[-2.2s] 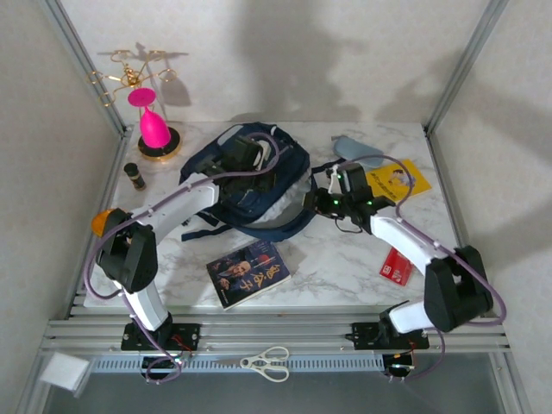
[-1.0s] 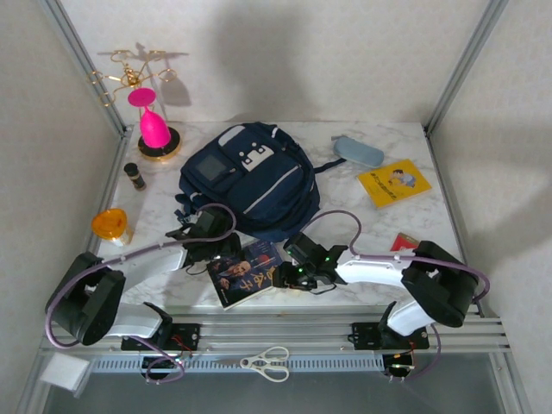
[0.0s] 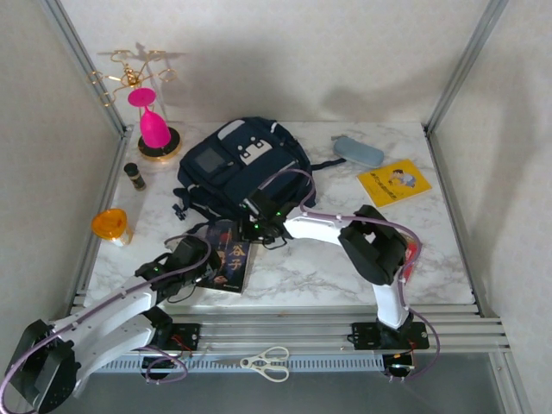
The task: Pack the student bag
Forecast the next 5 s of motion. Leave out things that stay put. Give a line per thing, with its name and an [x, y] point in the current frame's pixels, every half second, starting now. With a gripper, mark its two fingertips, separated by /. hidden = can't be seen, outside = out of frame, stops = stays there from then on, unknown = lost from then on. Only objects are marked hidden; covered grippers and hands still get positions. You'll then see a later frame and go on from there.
dark blue book: [225, 256] [220, 254] [220, 253] [219, 252] [224, 250] [228, 248] [247, 224] [262, 206] [269, 199] [278, 193] [291, 186]
robot's left gripper: [195, 269]/[214, 258] [191, 266]/[210, 253] [194, 269]/[211, 256] [194, 269]/[210, 257] [193, 269]/[209, 257] [187, 254]/[207, 238] [201, 229]/[222, 214] [243, 216]/[255, 207] [259, 207]/[261, 206] [273, 201]/[275, 200] [273, 197]/[275, 196]
robot's right gripper: [235, 237]/[251, 239] [240, 239]/[258, 240] [230, 257]/[247, 258] [226, 252]/[240, 253] [227, 252]/[233, 252] [232, 253]/[233, 253] [262, 228]/[263, 228] [283, 207]/[283, 207] [290, 203]/[293, 206] [294, 197]/[298, 209] [298, 199]/[299, 201]

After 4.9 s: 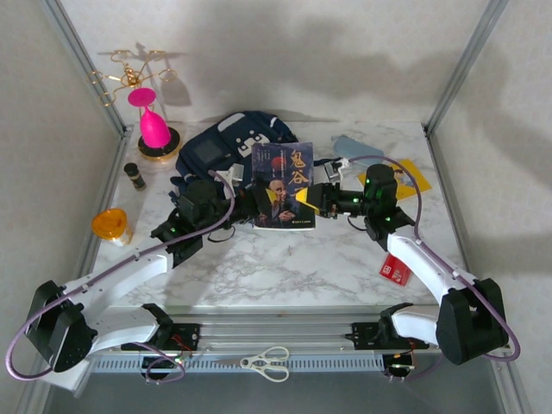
navy blue backpack: [243, 167] [243, 167] [243, 167] [243, 167] [243, 169] [245, 183] [248, 196] stops
dark blue book: [283, 186] [323, 183] [355, 182] [357, 185] [356, 189] [323, 203] [285, 214] [258, 207] [254, 204] [254, 204] hidden
robot's left gripper: [273, 196]/[275, 195] [270, 183]/[281, 183] [285, 184]/[298, 188] [291, 183]/[300, 186] [295, 183]/[295, 183] [289, 175]/[289, 175] [280, 171]/[280, 172] stops
robot's right gripper: [297, 198]/[298, 202] [324, 189]/[325, 191] [363, 190]/[364, 192] [364, 194]/[365, 196] [364, 196]/[365, 198] [343, 206]/[344, 208] [294, 221]/[296, 223] [264, 213]/[266, 214] [270, 212]/[282, 219] [255, 238]/[266, 240] [258, 231]/[265, 233]

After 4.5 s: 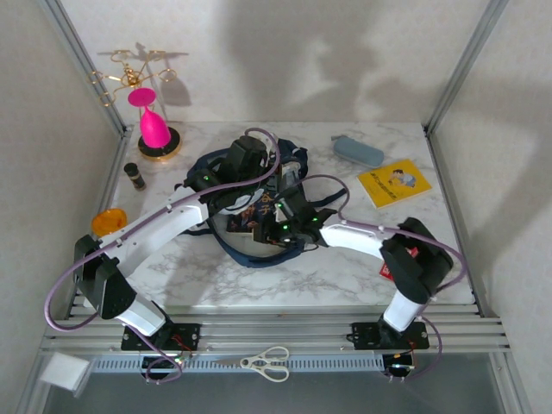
yellow book: [394, 183] [394, 183] [394, 183] [394, 183] [394, 183] [394, 182] [394, 181] [394, 178] [388, 189] [382, 211] [381, 216]
robot's left gripper: [278, 168]/[279, 168] [280, 169]/[281, 169] [280, 169]/[281, 170] [284, 192]/[284, 192] [293, 209]/[306, 211] [298, 204]/[313, 206] [301, 207]/[316, 209] [302, 207]/[318, 209] [303, 207]/[319, 210] [313, 207]/[329, 208] [358, 205]/[378, 207]
robot's right gripper: [255, 238]/[265, 241] [259, 231]/[265, 232] [260, 214]/[268, 216] [313, 200]/[325, 204] [373, 191]/[384, 205] [376, 194]/[385, 208] [378, 195]/[384, 206] [381, 195]/[382, 197] [380, 205]/[380, 205] [379, 236]/[383, 242] [386, 224]/[394, 238]

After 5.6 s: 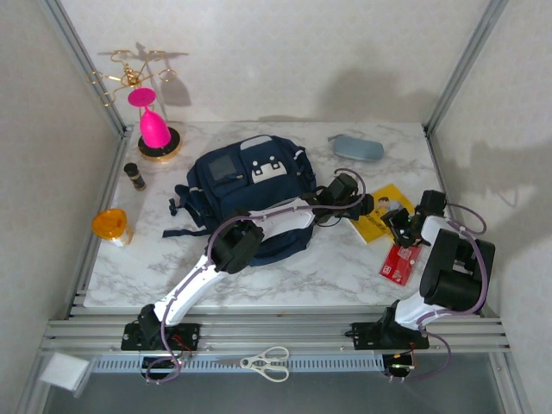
yellow book: [380, 213] [380, 210] [373, 200] [356, 180] [337, 165] [314, 168] [292, 172] [291, 172] [292, 168] [301, 168] [317, 171]
robot's left gripper: [353, 204]/[371, 204] [351, 201]/[367, 200] [351, 201]/[368, 200] [338, 170]/[360, 168] [265, 173]/[290, 170] [267, 190]/[282, 188] [275, 186]/[279, 184] [282, 184]/[283, 183] [281, 183]/[283, 182] [268, 185]/[279, 185] [262, 213]/[281, 225]
robot's right gripper: [383, 222]/[389, 233] [381, 210]/[386, 219] [383, 211]/[384, 211] [396, 181]/[396, 181] [341, 175]/[342, 175] [308, 183]/[308, 183] [307, 183]/[307, 183] [302, 183]/[311, 190] [304, 183]/[305, 186] [315, 178]/[316, 179] [343, 184]/[344, 186]

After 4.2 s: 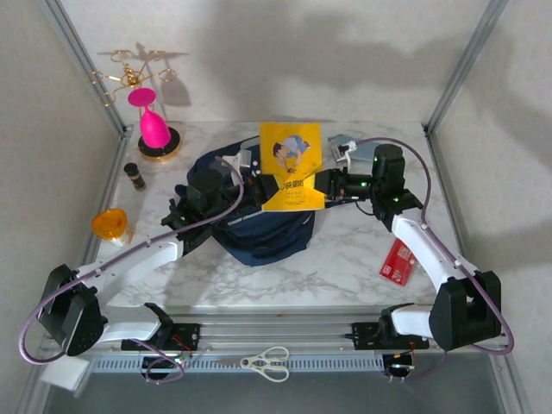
yellow book: [292, 166] [308, 170] [324, 173] [334, 178] [321, 190] [309, 203] [294, 205] [280, 205] [267, 202] [260, 198] [260, 198]
robot's left gripper: [281, 181]/[282, 180] [262, 196]/[277, 199] [262, 215]/[282, 229] [276, 211]/[281, 216] [277, 201]/[277, 201] [272, 174]/[272, 174] [270, 173]/[270, 174] [268, 170]/[269, 171] stops
robot's right gripper: [304, 184]/[305, 185] [338, 177]/[339, 178] [343, 185]/[345, 187] [344, 187]/[345, 189] [345, 193]/[347, 195] [328, 210]/[330, 212] [275, 212]/[277, 214] [279, 205]/[292, 211] [278, 227]/[291, 230] [276, 197]/[284, 200] [269, 223]/[272, 224]

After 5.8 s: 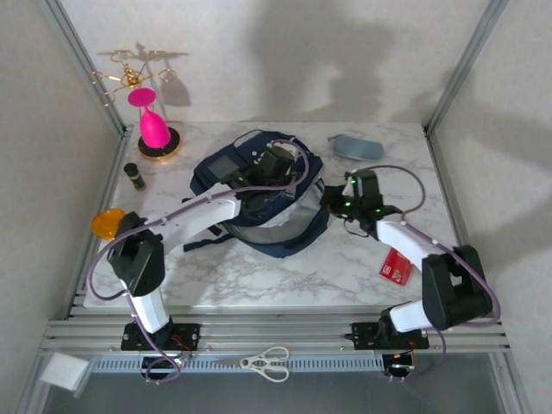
navy blue backpack: [260, 192] [271, 189] [274, 187] [280, 179] stops
robot's left gripper: [292, 177]/[292, 177] [296, 179]/[313, 180] [224, 200]/[242, 194] [217, 216]/[234, 205] [219, 219]/[233, 207] [218, 222]/[228, 212] [219, 223]/[227, 215] [218, 222]/[227, 214] [217, 220]/[225, 213] [212, 208]/[219, 201] [223, 216]/[231, 204]
robot's right gripper: [320, 200]/[323, 202] [328, 193]/[333, 195] [276, 243]/[284, 244] [299, 226]/[308, 228] [252, 237]/[263, 237] [254, 227]/[265, 226] [252, 232]/[262, 231] [256, 225]/[264, 224] [260, 224]/[262, 223] [268, 233]/[270, 233] [269, 234]/[269, 234]

